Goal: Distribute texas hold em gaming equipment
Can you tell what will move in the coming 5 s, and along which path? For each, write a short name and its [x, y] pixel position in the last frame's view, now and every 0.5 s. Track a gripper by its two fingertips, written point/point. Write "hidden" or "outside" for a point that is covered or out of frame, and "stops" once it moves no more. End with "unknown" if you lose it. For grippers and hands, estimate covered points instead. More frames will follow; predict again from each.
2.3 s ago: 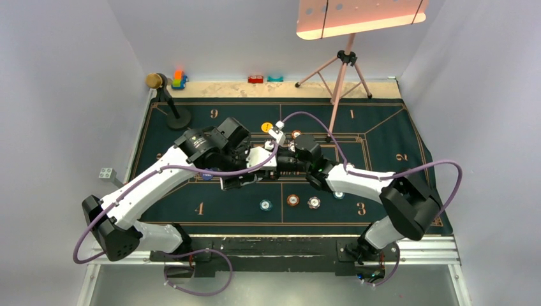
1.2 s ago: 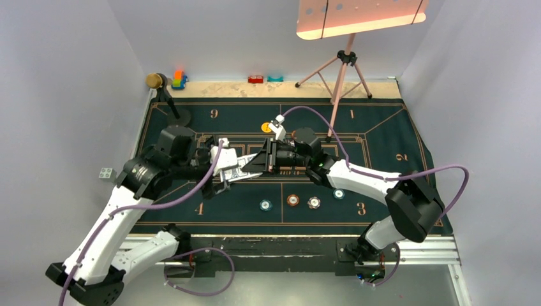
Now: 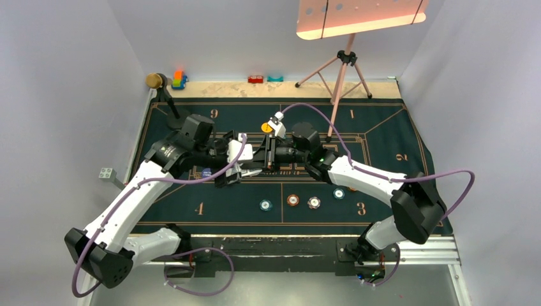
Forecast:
right gripper: [243, 163]/[243, 169] [243, 163]/[243, 169] [242, 164]/[243, 169] [244, 156]/[246, 165] [246, 154]/[247, 164] [241, 162]/[243, 170] [243, 169]/[244, 175] [248, 170]/[249, 174] [254, 167]/[255, 171] [247, 170]/[248, 174] [245, 172]/[247, 176]

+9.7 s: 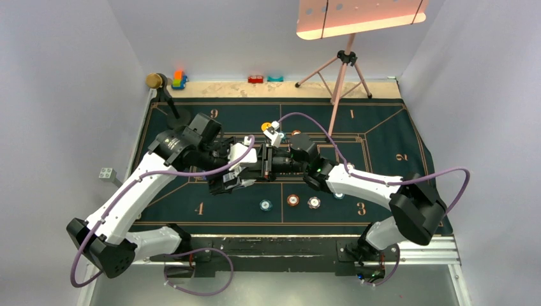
blue-backed playing card: [242, 177] [243, 177] [244, 178] [245, 179] [251, 178] [258, 175] [261, 176] [266, 170] [270, 134] [223, 151] hidden
right gripper: [239, 173]/[241, 178] [240, 173]/[242, 178] [242, 175]/[244, 179] [245, 176]/[246, 180] [252, 176]/[252, 178] [260, 173]/[261, 175] [263, 173]/[264, 176] [268, 168]/[269, 169] [275, 132]/[276, 134] [229, 147]/[229, 148] [217, 152]/[219, 154]

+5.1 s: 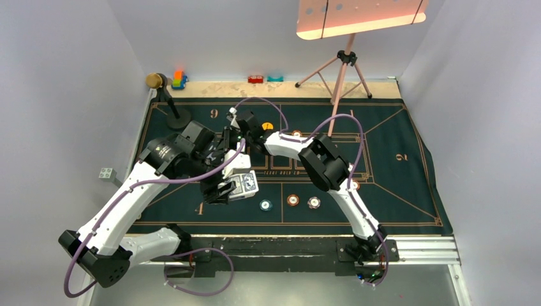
blue-backed playing card: [242, 184] [242, 184] [243, 182] [244, 181] [246, 182] [246, 180] [248, 178] [252, 175] [260, 173] [266, 170] [272, 159]
right gripper: [216, 152]/[218, 155] [218, 150]/[225, 155] [239, 152]/[244, 158] [259, 155]/[264, 161] [247, 166]/[250, 172] [247, 174]/[248, 178] [250, 175]/[251, 178] [257, 173]/[258, 175] [265, 169]/[266, 172] [272, 167]/[273, 169] [278, 156]/[278, 158]

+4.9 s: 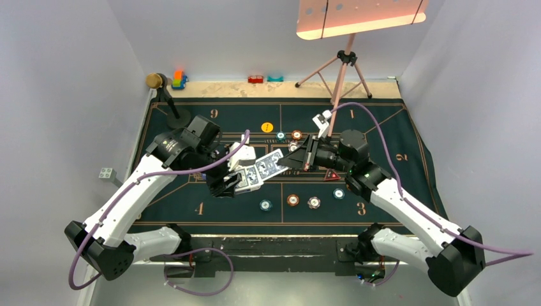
blue-backed playing card: [270, 165] [276, 135] [266, 126] [261, 123] [260, 129] stops
right gripper: [276, 161]/[277, 164] [282, 132]/[283, 134] [272, 123]/[272, 124] [266, 118]/[266, 119] [265, 118]/[274, 126] [265, 127]/[272, 134] [254, 153]/[258, 161] [246, 171]/[249, 176] [246, 175]/[248, 178] stops

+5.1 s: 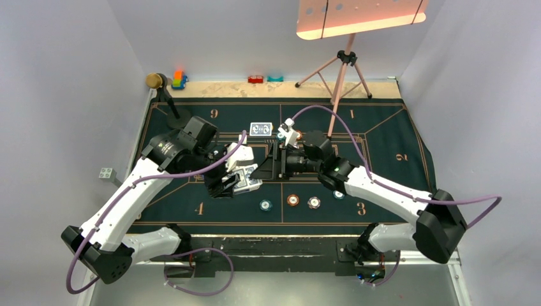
blue-backed playing card: [247, 178] [250, 177] [254, 176] [257, 176] [260, 175] [262, 176] [264, 177] [267, 178] [280, 169] [300, 169] [315, 178]
right gripper: [249, 176]/[250, 178] [256, 175]/[257, 177] [261, 174]/[261, 176] [261, 173]/[262, 176] [262, 173]/[263, 175] [264, 173]/[264, 176] [265, 175]/[266, 177] [268, 176]/[269, 178] [283, 167]/[284, 169] [304, 167]/[305, 169] [319, 174]/[320, 176]

